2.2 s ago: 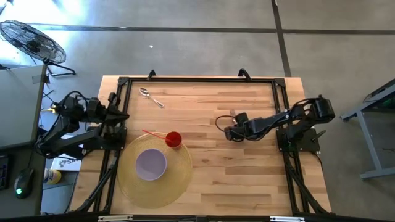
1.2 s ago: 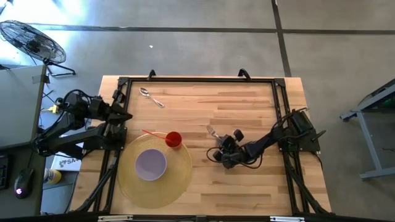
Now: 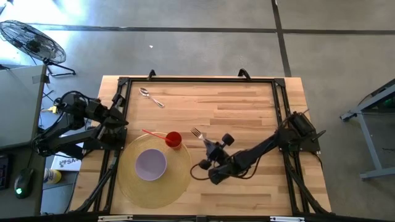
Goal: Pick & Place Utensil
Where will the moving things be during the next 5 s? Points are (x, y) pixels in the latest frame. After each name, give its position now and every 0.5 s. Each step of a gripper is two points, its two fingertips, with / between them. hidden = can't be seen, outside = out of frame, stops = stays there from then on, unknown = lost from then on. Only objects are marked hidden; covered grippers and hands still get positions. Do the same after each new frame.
silver fork: (204, 139) (198, 137) (199, 132) (189, 136) (183, 145) (182, 161) (181, 174) (179, 174) (177, 173) (177, 164) (177, 163)
robot's left gripper: (128, 123)/(128, 123) (142, 128)/(142, 128) (161, 139)/(161, 139) (174, 136)/(174, 137) (177, 145)/(176, 155) (164, 153)/(161, 161) (172, 165)/(172, 172) (174, 170)/(174, 177) (174, 172)/(174, 175) (173, 171)/(173, 171) (171, 160)/(171, 160)
robot's right gripper: (205, 140)/(206, 139) (199, 138)/(200, 137) (200, 133)/(200, 133) (190, 138)/(191, 137) (188, 145)/(188, 145) (184, 171)/(184, 170) (183, 175)/(183, 174) (180, 172)/(179, 172) (178, 172)/(177, 171) (179, 177)/(177, 174) (185, 182)/(184, 175)

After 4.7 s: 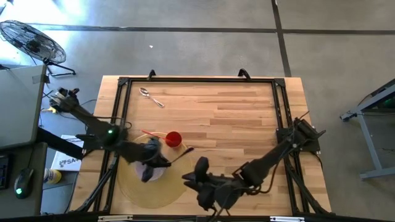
silver fork: (177, 158) (177, 165) (184, 169) (184, 170) (184, 171) (183, 171) (183, 170) (181, 171) (165, 170) (146, 173) (144, 168)
robot's left gripper: (171, 165)/(171, 165) (177, 165)/(177, 165) (183, 170)/(183, 171) (185, 172)/(185, 172) (186, 169)/(186, 170) (186, 164)/(186, 173) (186, 171)/(185, 181) (185, 173)/(185, 174) (171, 168)/(171, 168) (143, 169)/(143, 170) (151, 158)/(151, 158)
robot's right gripper: (184, 182)/(182, 177) (180, 177)/(181, 170) (178, 177)/(178, 170) (176, 177)/(176, 171) (176, 173)/(176, 172) (177, 166)/(177, 166) (178, 162)/(178, 162) (178, 162)/(178, 162) (181, 165)/(183, 159) (189, 173)/(190, 165) (189, 175)/(190, 167)

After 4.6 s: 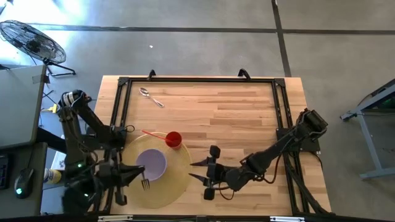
silver fork: (143, 174) (145, 166) (147, 158) (148, 155) (151, 154) (157, 156) (160, 158) (161, 160) (161, 162) stops
robot's left gripper: (144, 168)/(144, 168) (152, 156)/(152, 156) (152, 148)/(152, 148) (153, 143)/(153, 143) (158, 146)/(158, 146) (167, 150)/(167, 150) (175, 154)/(175, 155) (175, 157)/(175, 157) (176, 161)/(176, 161) stops

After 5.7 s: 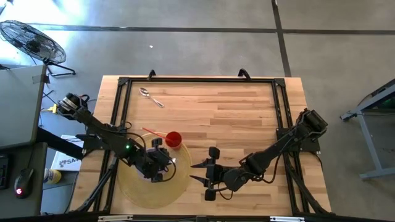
robot's left gripper: (172, 159)/(172, 163) (173, 157)/(173, 162) (175, 115)/(176, 118) (155, 89)/(158, 90) (150, 92)/(153, 92) (151, 94)/(159, 93) (149, 97)/(155, 94) (149, 97)/(153, 95) (149, 97)/(151, 96) stops

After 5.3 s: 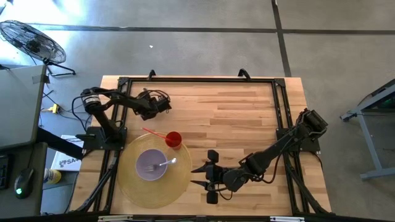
silver spoon: (152, 97) (152, 97) (150, 91) (152, 74) (157, 86) (161, 141) (150, 153) (140, 166) (140, 168) (144, 167) (145, 167)
robot's left gripper: (148, 101)/(150, 100) (149, 100)/(150, 100) (152, 92)/(152, 92) (156, 73)/(156, 73) (159, 88)/(159, 88) (161, 139)/(161, 139) (144, 165)/(144, 166) (139, 170)/(139, 170) (145, 166)/(145, 166) (148, 166)/(148, 167) (150, 166)/(150, 167)

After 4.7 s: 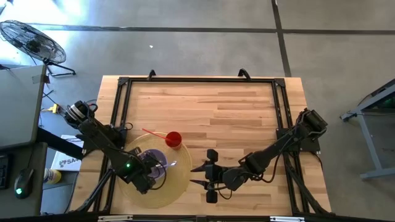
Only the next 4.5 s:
robot's left gripper: (149, 166)/(150, 167) (149, 166)/(150, 167) (147, 164)/(148, 166) (157, 163)/(158, 169) (166, 176)/(165, 183) (187, 167)/(186, 175) (185, 130)/(185, 138) (163, 104)/(163, 110) (142, 85)/(146, 89) (145, 93)/(150, 97)
robot's right gripper: (190, 180)/(191, 172) (190, 180)/(191, 172) (190, 180)/(191, 172) (191, 182)/(191, 174) (193, 189)/(192, 180) (193, 189)/(192, 180) (196, 195)/(195, 186) stops

